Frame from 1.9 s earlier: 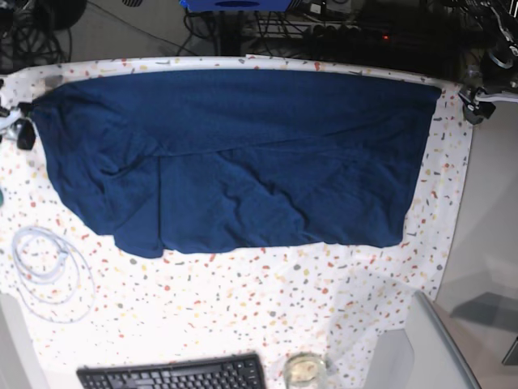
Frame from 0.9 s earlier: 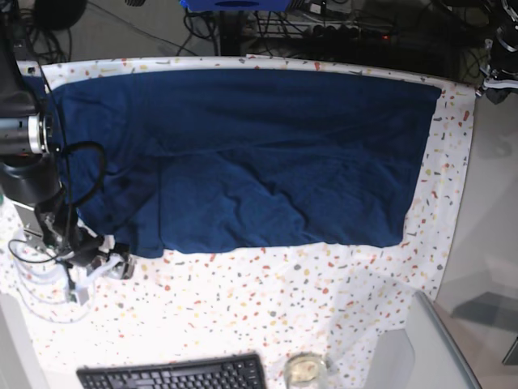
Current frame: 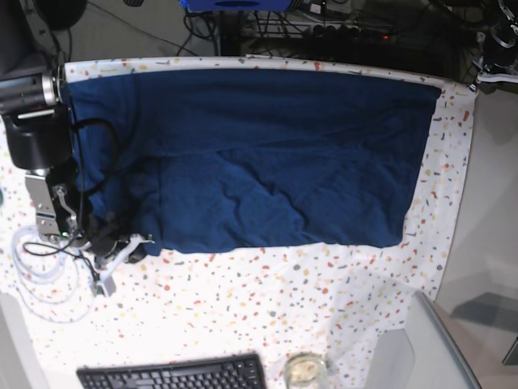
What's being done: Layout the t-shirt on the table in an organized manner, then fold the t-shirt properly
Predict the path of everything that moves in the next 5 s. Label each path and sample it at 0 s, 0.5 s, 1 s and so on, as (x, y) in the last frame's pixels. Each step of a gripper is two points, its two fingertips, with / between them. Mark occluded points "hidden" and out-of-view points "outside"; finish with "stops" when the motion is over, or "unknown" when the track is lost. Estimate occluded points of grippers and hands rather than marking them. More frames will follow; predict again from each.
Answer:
robot's right gripper: (135, 261)/(134, 261) (139, 231)/(137, 231) (149, 177)/(148, 178) (154, 177)/(152, 177) (215, 216)/(214, 217) (203, 241)/(202, 242) (103, 279)/(101, 280) (65, 293)/(63, 293) (45, 323)/(44, 323) (35, 349)/(34, 349) (20, 365)/(18, 365)

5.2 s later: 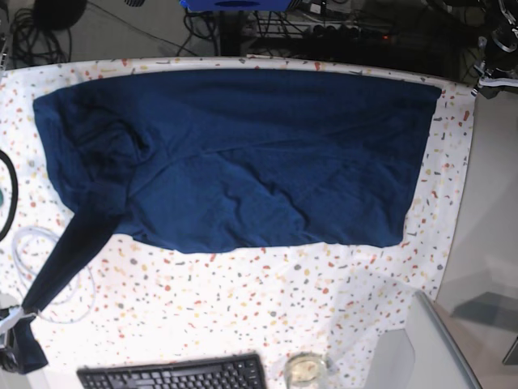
dark blue t-shirt: (228, 162) (233, 159) (237, 156) stops
robot's left gripper: (486, 96)/(486, 96) (486, 96)/(486, 96) (489, 97)/(489, 97) (494, 85)/(494, 85) (509, 72)/(509, 72) (507, 71)/(507, 71) (506, 71)/(506, 71) (506, 72)/(506, 72) (506, 72)/(506, 72) (506, 73)/(506, 73) (494, 83)/(494, 83)
robot's right gripper: (18, 371)/(16, 371) (57, 345)/(55, 346) (168, 271)/(165, 272) (273, 245)/(271, 247) (341, 217)/(339, 219) (367, 190)/(366, 191) (381, 191)/(379, 192) (398, 213)/(397, 214) (403, 199)/(402, 201) (426, 190)/(401, 215) (182, 317)/(171, 316)

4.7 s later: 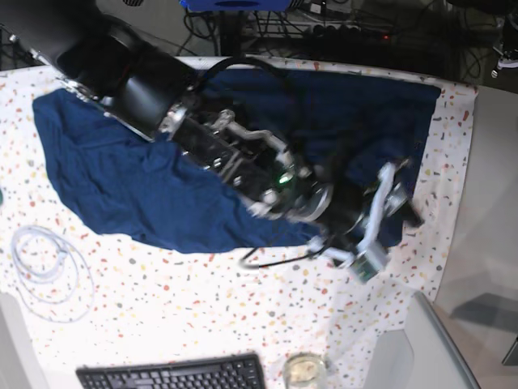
robot's left gripper: (506, 76)/(506, 76) (476, 93)/(476, 93) (422, 138)/(422, 138) (418, 132)/(418, 132) (418, 132)/(418, 132) (418, 126)/(418, 126) (421, 126)/(421, 126) (421, 125)/(420, 125) (420, 122)/(420, 122) (426, 123)/(426, 123) (425, 123)/(425, 123)
robot's right gripper: (423, 220)/(395, 243) (120, 285)/(112, 282) (91, 252)/(66, 241) (110, 247)/(84, 238) (110, 237)/(109, 237) (118, 242)/(116, 242) (111, 204)/(110, 204) (145, 164)/(127, 165) (141, 237)/(118, 235) (135, 230)/(128, 230) (114, 267)/(113, 267)

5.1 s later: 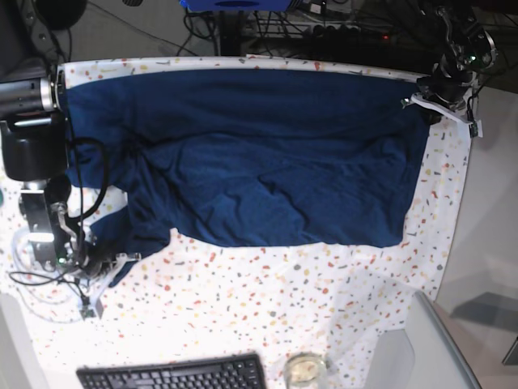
dark blue t-shirt: (241, 156) (240, 159) (232, 165) (228, 168) (228, 169) (226, 172) (228, 169) (229, 168) (230, 165) (233, 161) (233, 160)
robot's left gripper: (425, 123)/(425, 123) (427, 123)/(427, 123) (445, 126)/(445, 126) (457, 119)/(457, 119) (456, 115)/(456, 115) (456, 114)/(456, 114) (456, 114)/(456, 114) (453, 113)/(453, 113) (451, 116)/(451, 116) (451, 115)/(451, 115) (453, 112)/(453, 112)
robot's right gripper: (110, 277)/(109, 277) (94, 330)/(93, 330) outside outside outside outside outside outside (171, 310)/(169, 311) (209, 219)/(207, 220) (234, 205)/(209, 220)

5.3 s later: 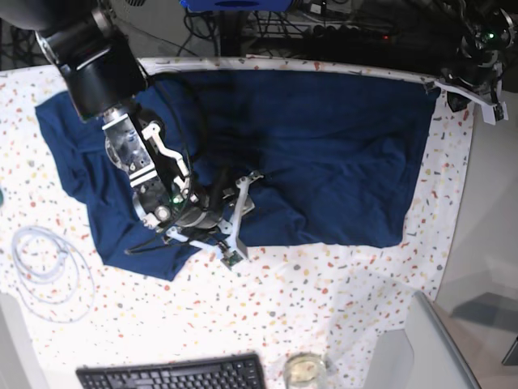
robot's left gripper: (453, 109)/(453, 109) (452, 104)/(452, 104) (452, 100)/(452, 100) (452, 100)/(452, 100) (452, 100)/(452, 100) (468, 93)/(468, 93) (488, 86)/(488, 86) (492, 78)/(492, 78) stops
robot's right gripper: (246, 215)/(225, 228) (228, 223)/(207, 233) (221, 228)/(221, 228) (226, 229)/(206, 238) (212, 227)/(208, 229) (236, 220)/(235, 220) (331, 182)/(330, 183) (361, 150)/(361, 150) (382, 153)/(382, 153) (376, 143)/(376, 143) (398, 149)/(398, 150)

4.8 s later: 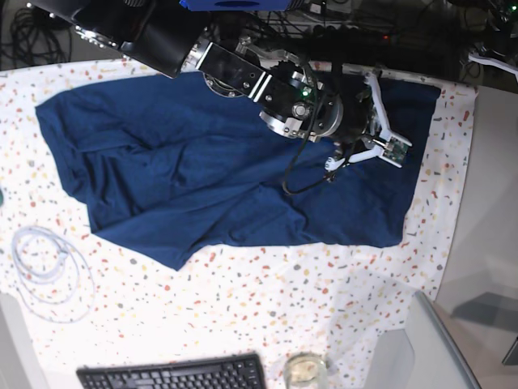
robot's left gripper: (491, 78)/(490, 78) (490, 79)/(490, 79) (491, 85)/(491, 85) (489, 101)/(488, 101) (478, 111)/(477, 111) (477, 111)/(477, 111) (477, 110)/(477, 110) (477, 111)/(477, 111) (476, 111)/(476, 111) (412, 127)/(412, 127) (402, 119)/(402, 119)
robot's right gripper: (393, 144)/(393, 144) (400, 153)/(399, 154) (407, 109)/(393, 140) (132, 278)/(105, 279) (110, 240)/(88, 238) (95, 236)/(95, 236) (102, 246)/(101, 247) (102, 268)/(101, 268) (98, 258)/(82, 259) (69, 231)/(54, 231) (62, 214)/(49, 213)

